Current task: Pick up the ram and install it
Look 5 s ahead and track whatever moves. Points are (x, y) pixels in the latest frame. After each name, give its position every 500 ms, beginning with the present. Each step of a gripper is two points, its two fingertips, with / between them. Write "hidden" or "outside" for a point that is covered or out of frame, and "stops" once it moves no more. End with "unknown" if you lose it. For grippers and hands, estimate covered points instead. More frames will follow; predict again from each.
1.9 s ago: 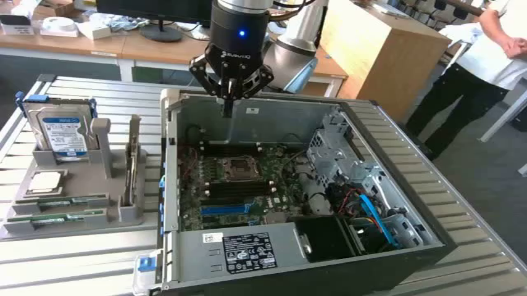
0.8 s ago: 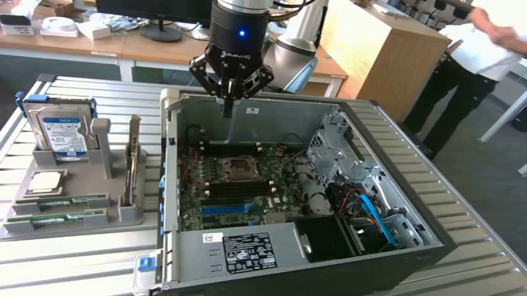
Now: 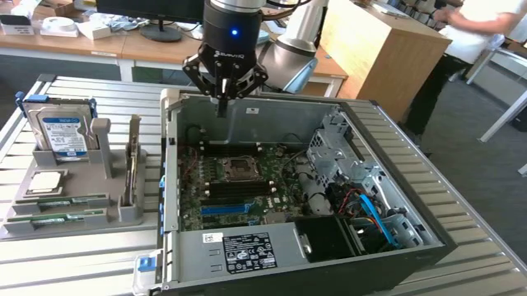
gripper: (222, 115)/(222, 115) (215, 115)/(215, 115) (208, 114)/(208, 114) (200, 114)/(200, 114) (192, 114)/(192, 114) (183, 114)/(183, 114) (173, 114)/(173, 114) (165, 114)/(165, 114) (157, 114)/(157, 114) (150, 114)/(150, 114) (139, 114)/(139, 114)

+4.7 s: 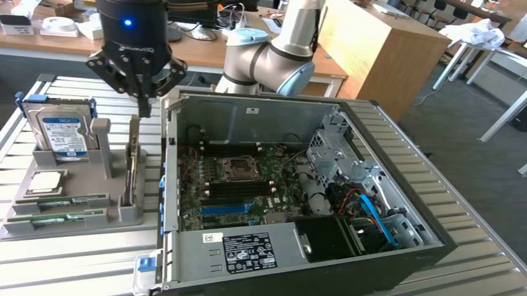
gripper: (146, 114)/(146, 114) (134, 114)/(134, 114) (126, 114)/(126, 114) (118, 114)/(118, 114) (109, 114)/(109, 114) (97, 115)/(97, 115) (86, 115)/(85, 115) (77, 115)/(77, 115) (69, 115)/(69, 115) (61, 116)/(61, 116) (57, 116)/(57, 116)

